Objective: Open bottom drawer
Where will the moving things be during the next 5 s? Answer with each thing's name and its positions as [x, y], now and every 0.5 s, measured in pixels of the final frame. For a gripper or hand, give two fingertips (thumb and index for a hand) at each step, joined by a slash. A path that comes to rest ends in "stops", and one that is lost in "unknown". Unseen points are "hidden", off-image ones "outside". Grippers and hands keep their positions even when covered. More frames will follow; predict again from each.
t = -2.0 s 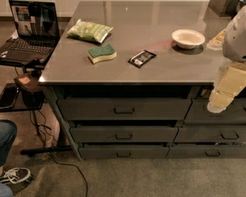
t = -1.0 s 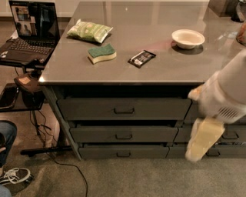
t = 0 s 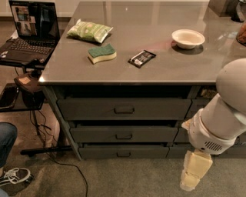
robot gripper with yellow fingers: [183, 125]/[186, 189] [169, 135]/[168, 191] [138, 159]/[131, 195] [136, 160]/[124, 195] [135, 162]/[117, 195] [142, 169]/[128, 195] [146, 169]/[130, 195] [148, 167]/[131, 195] [154, 167]/[137, 195] [158, 163]/[141, 195] [160, 153]/[143, 192]

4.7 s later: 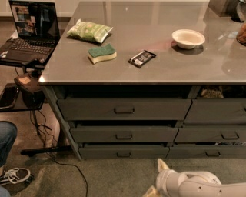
robot gripper with yellow fingers: [159, 159]/[141, 195] [161, 150]/[144, 189] [161, 148]/[144, 187] [161, 154]/[144, 188] [163, 154]/[145, 185] [165, 153]/[145, 181] [165, 151]/[144, 176] [163, 149]/[141, 171] [158, 145]/[138, 169] [149, 142]/[135, 169] [149, 142]/[135, 169]

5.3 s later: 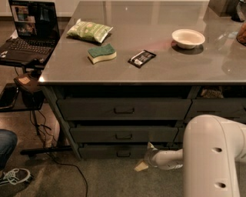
robot gripper with yellow fingers: [149, 142]/[135, 169] [148, 143]/[136, 168] [149, 143]/[136, 169] [147, 143]/[136, 164] [146, 143]/[135, 163] [146, 143]/[134, 163] [146, 143]/[135, 163] [145, 144]/[135, 161] [142, 147]/[136, 155] [142, 148]/[137, 157] [142, 148]/[137, 159]

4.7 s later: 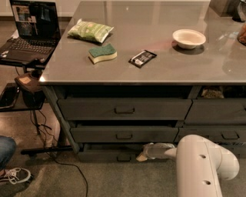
dark gray drawer with black handle: [124, 154] [124, 154] [124, 155] [123, 157] [123, 157] [123, 159] [123, 160] [123, 161] [124, 163] stops
robot gripper with yellow fingers: [142, 148]/[137, 159] [142, 148]/[137, 159] [141, 149]/[136, 160] [142, 153]/[137, 164] [142, 154]/[137, 166] [142, 157]/[137, 169] [142, 159]/[138, 171] [143, 161]/[138, 173] [143, 165]/[138, 178] [143, 166]/[139, 178] [144, 168]/[139, 181]
human hand: outside outside outside [2, 129]/[20, 134] outside outside [0, 145]/[11, 146] outside [12, 125]/[31, 127] outside outside

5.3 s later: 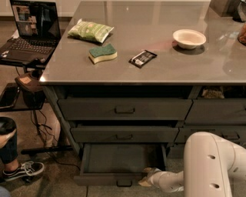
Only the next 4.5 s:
dark gray drawer with black handle: [124, 166] [124, 166] [124, 168] [124, 169] stops
robot gripper with yellow fingers: [144, 170]/[139, 183] [144, 171]/[139, 184] [144, 173]/[139, 186] [144, 175]/[139, 188] [145, 178]/[139, 190] [144, 180]/[139, 192] [144, 182]/[139, 194] [145, 181]/[139, 194] [149, 175]/[138, 195] [152, 171]/[136, 195]

